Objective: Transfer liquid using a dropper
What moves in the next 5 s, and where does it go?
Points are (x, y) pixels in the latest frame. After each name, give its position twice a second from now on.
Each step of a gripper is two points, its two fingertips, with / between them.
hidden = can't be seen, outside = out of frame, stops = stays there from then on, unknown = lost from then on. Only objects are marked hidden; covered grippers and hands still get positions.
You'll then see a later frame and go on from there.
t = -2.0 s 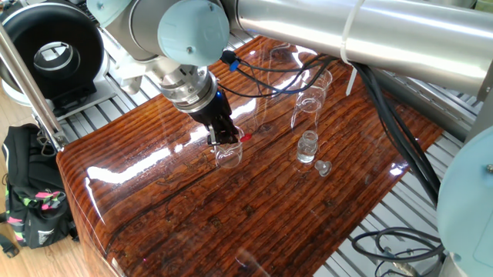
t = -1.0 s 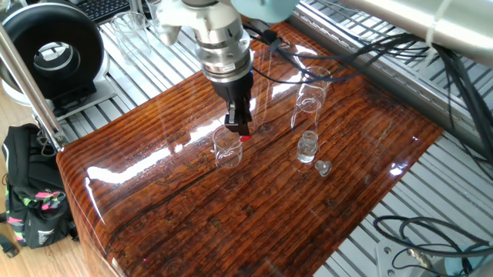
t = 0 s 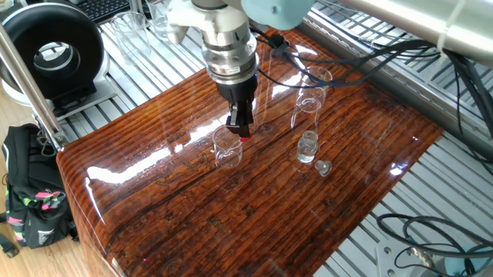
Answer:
gripper: (245, 138)/(249, 124) (246, 144)/(250, 130) (246, 145)/(251, 131) (246, 144)/(250, 130) (244, 144)/(249, 131) (244, 144)/(249, 132) (246, 145)/(250, 133) (246, 145)/(250, 134) (244, 145)/(249, 134) (243, 144)/(247, 133) (240, 141)/(244, 130)

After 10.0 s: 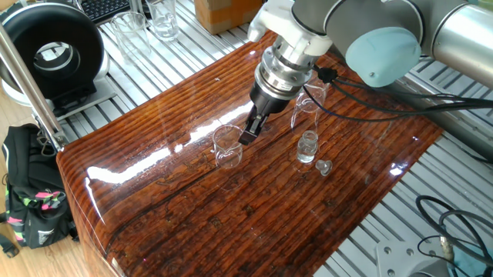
glass dropper with red bulb: (235, 146) (235, 146) (235, 146) (235, 146) (235, 146) (235, 146) (236, 145) (238, 138) stops
gripper: (241, 144)/(246, 134) (241, 143)/(246, 134) (241, 143)/(245, 135) (241, 142)/(244, 135) (241, 142)/(244, 135) (241, 141)/(244, 136) (242, 139)/(244, 135) (245, 132)/(245, 131) stops

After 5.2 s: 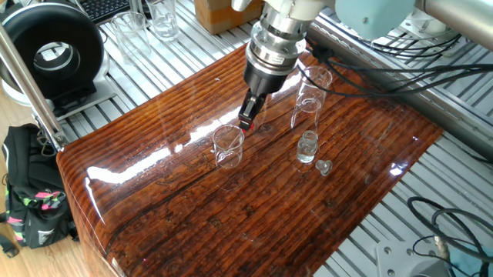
gripper: (244, 128)/(244, 128) (242, 126)/(243, 125) (244, 125)/(245, 124) (240, 122)/(240, 122) (238, 123)/(239, 122) (237, 123)/(237, 122) (237, 123)/(237, 123) (236, 122)/(237, 122) stops

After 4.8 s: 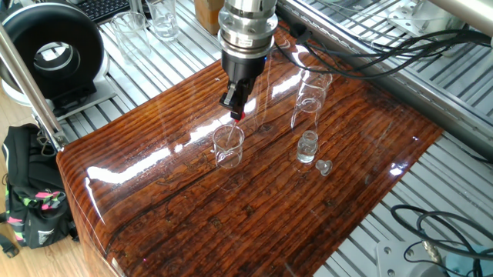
glass dropper with red bulb: (233, 129) (233, 129) (233, 132) (233, 135) (233, 137) (233, 138) stops
gripper: (236, 118)/(236, 118) (235, 119)/(235, 118) (234, 122)/(235, 122) (235, 125)/(236, 125) (236, 129)/(236, 128) (236, 132)/(236, 132) (235, 134)/(236, 133) (235, 135)/(237, 133) (234, 138)/(237, 132) stops

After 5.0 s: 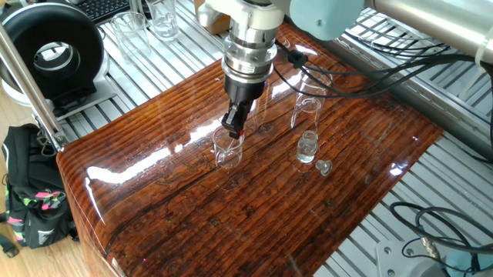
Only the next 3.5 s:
gripper: (233, 139)/(237, 133) (234, 139)/(238, 133) (233, 141)/(239, 130) (232, 141)/(238, 128) (230, 134)/(236, 121) (226, 123)/(228, 119) (223, 119)/(225, 116) (217, 118)/(221, 113)

